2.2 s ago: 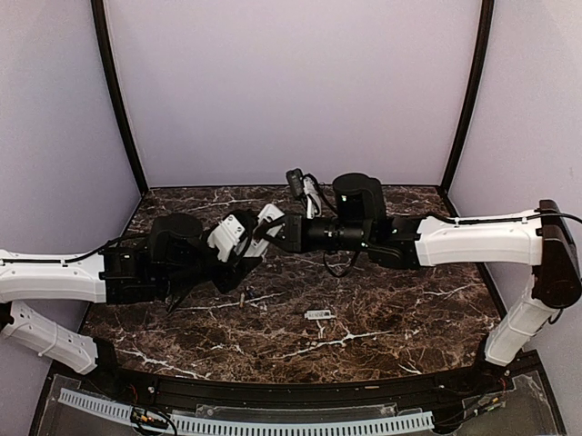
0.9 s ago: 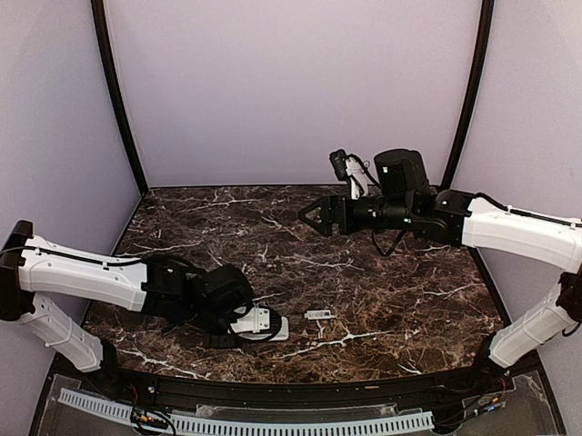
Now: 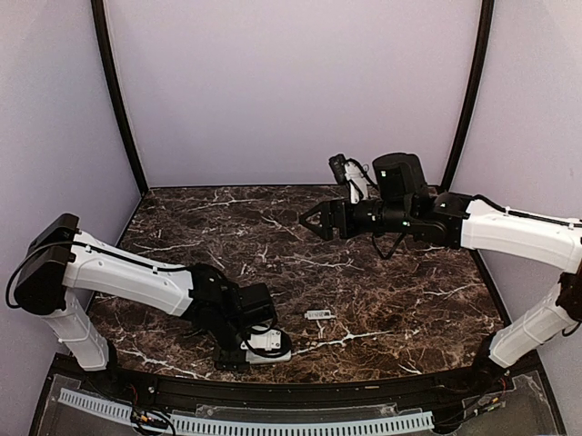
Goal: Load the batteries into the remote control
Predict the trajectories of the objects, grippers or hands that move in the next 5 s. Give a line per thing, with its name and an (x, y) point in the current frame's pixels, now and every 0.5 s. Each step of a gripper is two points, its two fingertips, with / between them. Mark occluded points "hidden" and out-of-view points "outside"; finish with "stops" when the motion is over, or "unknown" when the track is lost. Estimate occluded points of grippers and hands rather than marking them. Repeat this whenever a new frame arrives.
robot's left gripper: (244, 340)/(242, 370) (221, 258)/(243, 286) (169, 253)/(201, 264) (161, 253)/(192, 263) (158, 249)/(190, 258) stops
robot's right gripper: (301, 220)/(326, 214) (283, 238)/(303, 234) (249, 286)/(262, 279) (247, 291)/(259, 283) (250, 299)/(260, 291) (251, 295)/(258, 289) (259, 292)/(260, 291) (272, 306)/(273, 305) (263, 338)/(263, 337) (267, 347)/(267, 345) (268, 352)/(268, 345)

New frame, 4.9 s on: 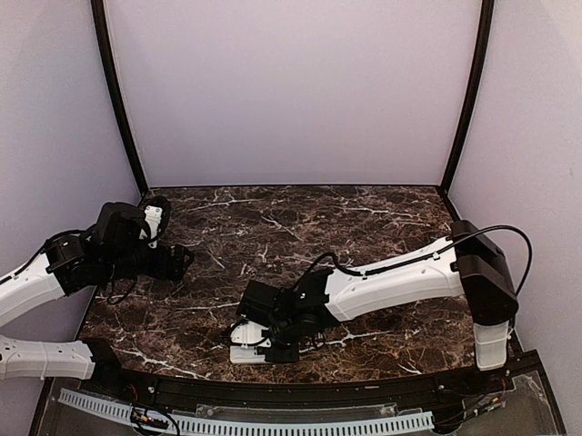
robot's right gripper: (269, 352)/(268, 346) (266, 352)/(266, 341) (263, 351)/(263, 344) (265, 355)/(265, 341) (263, 355)/(263, 339) (265, 351)/(266, 341) (263, 353)/(264, 340) (254, 333)/(259, 319) (239, 271)/(254, 263) (236, 293)/(254, 281) (248, 298)/(254, 294)

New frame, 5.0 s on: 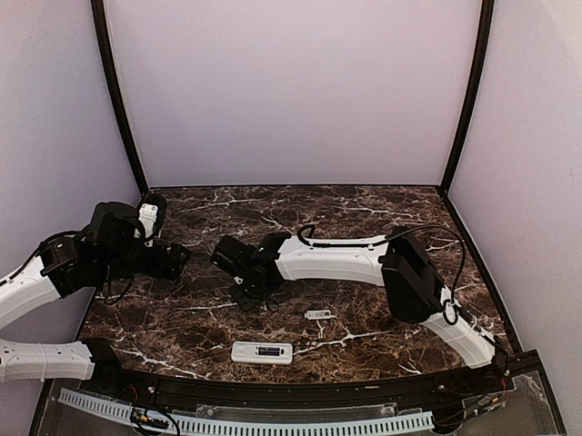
gold and white battery: hidden hidden (214, 165) (200, 184) (195, 213) (208, 312) (176, 320) (159, 314) (148, 308) (144, 307) (142, 306)
robot's left gripper: (159, 245)/(190, 253) (159, 245)/(189, 252) (153, 224)/(171, 232) (171, 187)/(183, 207) (192, 187)/(197, 198) (188, 181)/(194, 191) (166, 191)/(186, 202) (155, 240)/(187, 253) (149, 266)/(179, 276) (159, 258)/(184, 266) (137, 252)/(154, 243)
robot's right gripper: (250, 298)/(254, 295) (259, 295)/(261, 293) (222, 183)/(223, 183) (179, 175)/(180, 174) (178, 172)/(180, 171) (182, 174)/(182, 174) (237, 200)/(240, 199) (250, 244)/(268, 234) (258, 256)/(286, 230) (277, 262)/(301, 235) (285, 262)/(308, 234)

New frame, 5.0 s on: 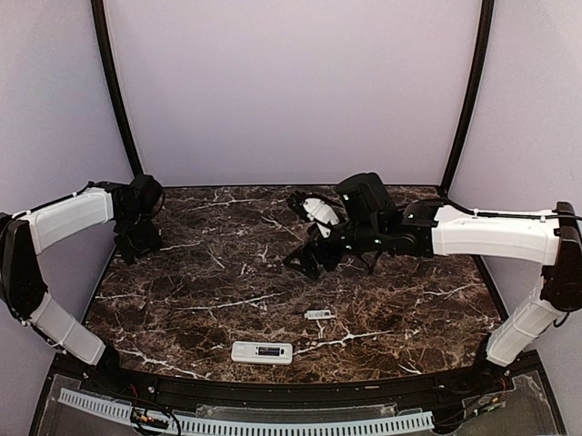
gold and white battery: (142, 306) (142, 306) (142, 306) (142, 306) hidden (142, 306) (143, 306) (147, 307) (155, 310) (163, 315) (166, 318)
robot's left gripper: (136, 261)/(153, 252) (126, 293)/(146, 274) (131, 303)/(151, 288) (135, 306)/(155, 294) (138, 314)/(153, 304) (129, 301)/(150, 293) (141, 299)/(159, 293) (144, 307)/(159, 301) (155, 309)/(167, 305) (160, 313)/(173, 312) (163, 322)/(176, 323)
robot's right gripper: (286, 261)/(309, 233) (285, 259)/(307, 230) (285, 259)/(307, 230) (286, 258)/(308, 229) (288, 258)/(311, 229) (289, 259)/(311, 229) (290, 260)/(313, 230) (291, 258)/(314, 227) stops

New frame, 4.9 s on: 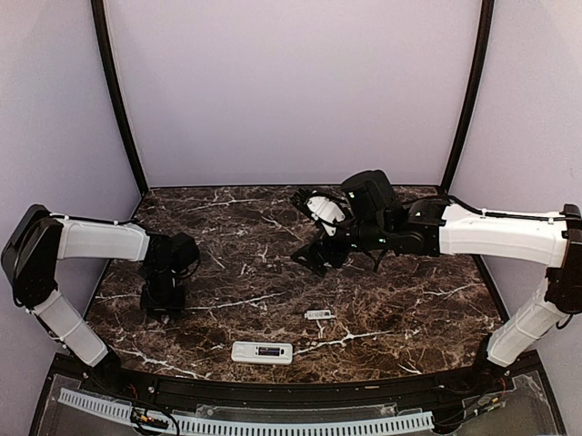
gold and white battery: (166, 318) hidden hidden hidden hidden hidden hidden (263, 204) (264, 213) (264, 223) (255, 205)
robot's left gripper: (163, 322)/(176, 322) (170, 323)/(172, 323) (178, 309)/(180, 309) (216, 252)/(218, 252) (253, 227)/(254, 228) (244, 236)/(246, 237) (240, 238)/(242, 239) (260, 196)/(262, 196) (263, 216)/(264, 216) (265, 229)/(266, 230) (257, 201)/(258, 201)
robot's right gripper: (294, 256)/(317, 225) (295, 253)/(318, 222) (300, 245)/(325, 216) (324, 186)/(348, 180) (335, 176)/(346, 191) (321, 211)/(335, 226) (309, 214)/(323, 227) (312, 200)/(326, 199) (313, 217)/(323, 207) (288, 218)/(294, 208) (281, 210)/(292, 190)

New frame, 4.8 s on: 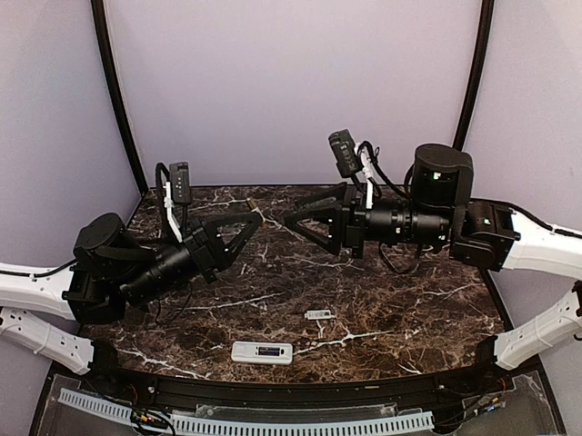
gold and white battery: (257, 213) (251, 190) (249, 178) (251, 178) (251, 177) (250, 177) (258, 175) (258, 251) (274, 338) (272, 347) (270, 349)
robot's left gripper: (259, 215)/(260, 216) (252, 182)/(253, 182) (252, 181)/(253, 181) (254, 181)/(255, 181) (254, 181)/(255, 181) (254, 181)/(255, 181) (240, 193)/(254, 195) (182, 270)/(198, 267) (181, 316)/(201, 318) (197, 331)/(213, 336) (215, 334)/(229, 339)
robot's right gripper: (286, 220)/(294, 206) (268, 197)/(281, 176) (259, 194)/(270, 177) (254, 195)/(263, 182) (254, 191)/(261, 182) (256, 187)/(259, 184) (264, 185)/(266, 182) (267, 261)/(269, 258) (281, 349)/(282, 347) stops

